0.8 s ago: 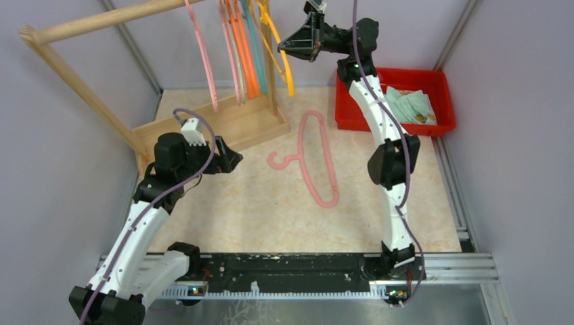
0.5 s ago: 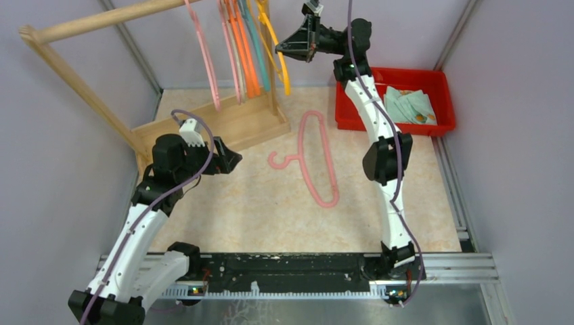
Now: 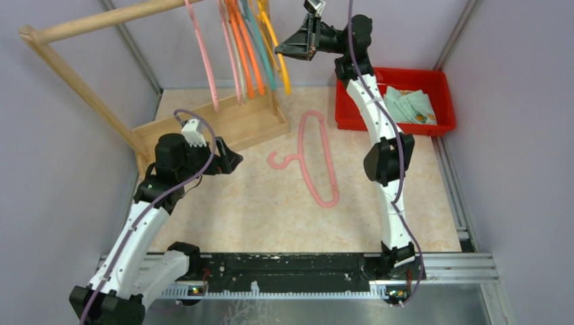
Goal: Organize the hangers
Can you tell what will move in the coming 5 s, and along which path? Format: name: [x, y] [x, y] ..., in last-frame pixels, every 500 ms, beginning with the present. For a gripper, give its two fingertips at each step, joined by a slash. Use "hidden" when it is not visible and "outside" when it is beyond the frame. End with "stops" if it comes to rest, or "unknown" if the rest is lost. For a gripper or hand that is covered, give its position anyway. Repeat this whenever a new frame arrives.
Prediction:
pink hanger: [311, 159] [311, 159] [311, 159] [311, 159] [311, 159] [311, 159] [311, 159] [311, 159] [307, 155] [301, 148] [280, 141]
robot's left gripper: [220, 157]/[241, 157] [222, 156]/[243, 156] [222, 156]/[243, 156] [223, 157]/[244, 157] [223, 157]/[244, 156] [224, 166]/[244, 165] [225, 172]/[245, 172] [224, 176]/[244, 175] [224, 179]/[244, 177] [232, 177]/[249, 174] [241, 173]/[255, 170]
robot's right gripper: [273, 51]/[273, 52] [272, 45]/[272, 45] [266, 39]/[266, 40] [267, 32]/[267, 38] [295, 38]/[300, 45] [292, 147]/[311, 142] [308, 180]/[327, 174] [316, 158]/[334, 154] [325, 154]/[327, 153] [320, 153]/[322, 153] [301, 142]/[303, 142]

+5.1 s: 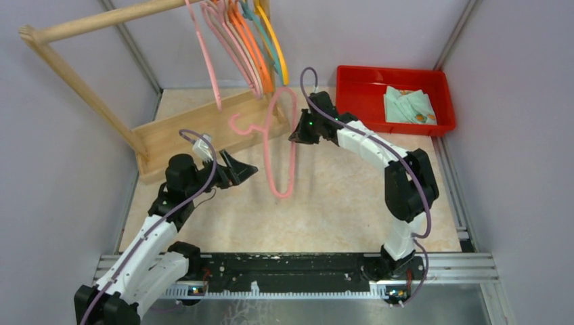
pink hanger: [273, 139] [257, 132] [244, 143] [214, 122] [183, 83] [173, 54] [172, 49] [172, 53] [172, 56] stops
robot's left gripper: [244, 172]/[257, 169] [246, 173]/[259, 170] [251, 173]/[252, 173] [211, 162]/[212, 162] [194, 123]/[195, 123] [183, 82]/[183, 82] [183, 73]/[183, 73] [189, 98]/[197, 96] [174, 105]/[202, 101] [188, 144]/[214, 141] [199, 166]/[222, 164]
robot's right gripper: [292, 139]/[294, 140] [274, 136]/[275, 136] [264, 143]/[266, 143] [295, 134]/[314, 137] [310, 134]/[331, 137] [314, 134]/[336, 137] [318, 133]/[339, 136] [317, 133]/[339, 136] [318, 141]/[344, 143] [323, 139]/[350, 137] [322, 143]/[348, 140]

